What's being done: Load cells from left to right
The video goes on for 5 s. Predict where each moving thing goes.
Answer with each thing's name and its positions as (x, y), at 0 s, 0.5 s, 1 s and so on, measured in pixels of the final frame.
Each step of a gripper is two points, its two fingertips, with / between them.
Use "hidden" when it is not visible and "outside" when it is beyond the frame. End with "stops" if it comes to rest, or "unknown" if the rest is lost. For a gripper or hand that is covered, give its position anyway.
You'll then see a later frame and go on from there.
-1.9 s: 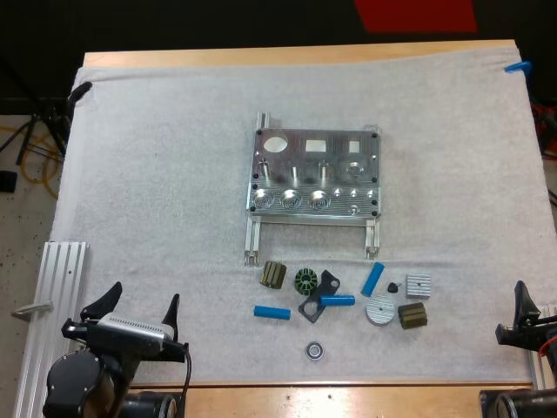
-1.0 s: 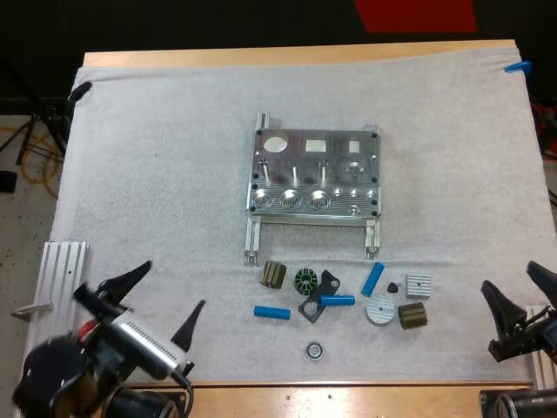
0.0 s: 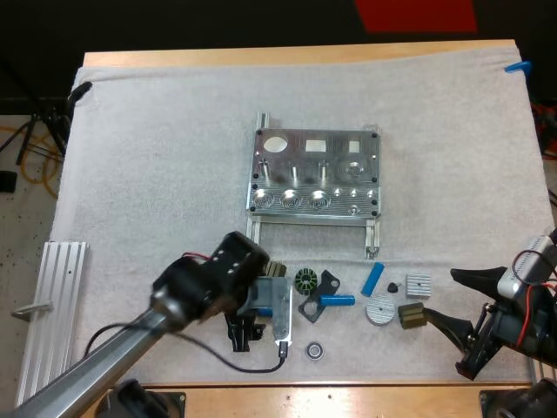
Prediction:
blue cylindrical battery cell: (272, 313) (272, 313) (272, 313) (272, 313) (272, 305) hidden (269, 280) (270, 282) (272, 282) (272, 275) (271, 268)
robot's left gripper: (268, 271)/(275, 318) (272, 286)/(279, 326) (277, 291)/(281, 317) (271, 289)/(276, 314) (270, 295)/(272, 306) (272, 264)/(276, 277) (263, 270)/(268, 285) (263, 271)/(268, 285) (266, 274)/(271, 288) (266, 274)/(271, 288) (254, 249)/(272, 284)
robot's right gripper: (426, 312)/(448, 269) (426, 312)/(449, 269) (426, 312)/(449, 269) (426, 312)/(449, 269) (426, 312)/(449, 269) (424, 295)/(453, 259) (369, 281)/(388, 253) (330, 258)/(338, 243) (290, 283)/(297, 266) (277, 282)/(283, 271) (277, 277)/(282, 268)

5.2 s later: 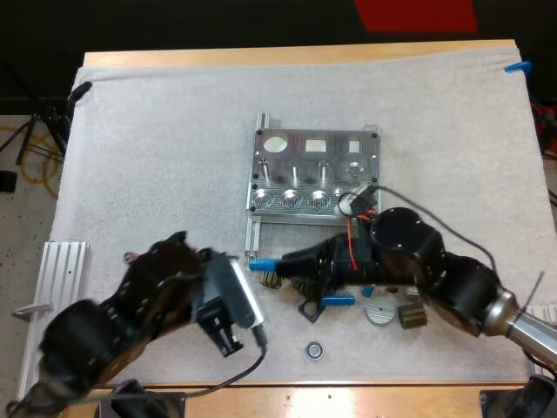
blue cylindrical battery cell: (271, 265) (342, 197) hidden hidden hidden hidden hidden hidden hidden hidden hidden
robot's left gripper: (235, 260)/(257, 291) (184, 264)/(214, 286) (203, 245)/(233, 263) stops
robot's right gripper: (280, 263)/(286, 253) (342, 201)/(353, 191) (340, 176)/(349, 167) (338, 187)/(346, 178) (336, 179)/(344, 169) (337, 185)/(345, 176) (334, 188)/(342, 179) (331, 185)/(338, 176) (330, 199)/(348, 177) (317, 190)/(335, 168) (314, 198)/(331, 176)

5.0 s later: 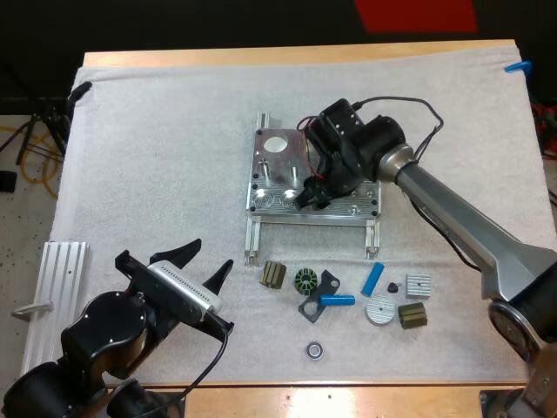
blue cylindrical battery cell: (337, 300) (337, 300) (337, 300) (337, 300) (337, 300) (337, 300) (337, 300) (337, 300) (337, 297) (337, 294) (335, 287)
robot's left gripper: (202, 245)/(233, 262) (202, 245)/(233, 263) (202, 245)/(233, 263) (202, 243)/(233, 264) (211, 238)/(241, 263) (275, 247)/(294, 278) (318, 266)/(326, 292) (346, 281)/(350, 306) (340, 283)/(345, 307) (341, 284)/(345, 306) (337, 275)/(339, 288)
robot's right gripper: (314, 198)/(331, 176) (317, 192)/(335, 170) (316, 193)/(335, 171) (321, 171)/(342, 146) (375, 206)/(399, 178) (438, 305)/(461, 275) (456, 327)/(480, 296) stops

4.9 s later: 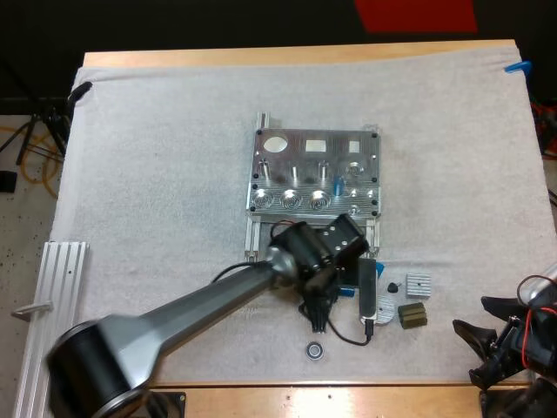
blue cylindrical battery cell: (337, 291) (330, 269) (326, 288) (325, 289) (334, 278) (335, 265) (337, 252) (343, 214) hidden hidden hidden
robot's left gripper: (339, 281)/(342, 293) (323, 258)/(326, 273) (315, 281)/(317, 298) (315, 282)/(317, 299) (326, 271)/(329, 289) (329, 274)/(332, 292) (270, 226)/(290, 269) (174, 218)/(209, 244) (180, 226)/(214, 251) stops
robot's right gripper: (456, 327)/(481, 297) (444, 304)/(472, 278) (374, 281)/(392, 257) (344, 285)/(353, 261) (342, 293)/(348, 269) (344, 285)/(347, 275) (345, 263)/(350, 253) (347, 211)/(356, 201) (346, 182)/(356, 172) (357, 185)/(364, 174) (356, 190)/(363, 179)

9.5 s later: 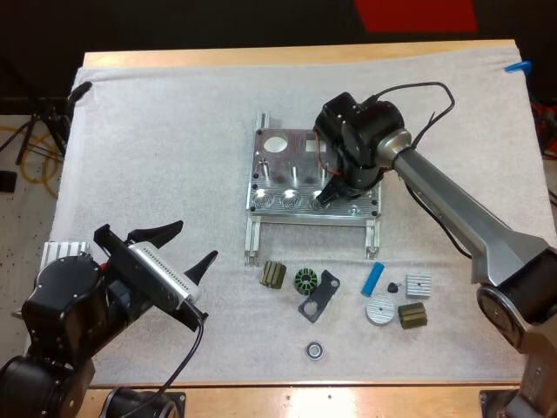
robot's left gripper: (182, 225)/(216, 251) (182, 225)/(216, 251) (182, 225)/(216, 251) (182, 225)/(216, 251) (184, 223)/(217, 249) (207, 225)/(237, 254) (258, 251)/(283, 283) (348, 273)/(375, 301) (384, 263)/(415, 283) (374, 262)/(400, 276) (369, 275)/(394, 289)
robot's right gripper: (353, 189)/(360, 179) (355, 185)/(363, 176) (355, 186)/(363, 177) (351, 185)/(374, 161) (360, 164)/(386, 137) (407, 205)/(438, 174) (469, 290)/(504, 256) (503, 352)/(537, 314) stops

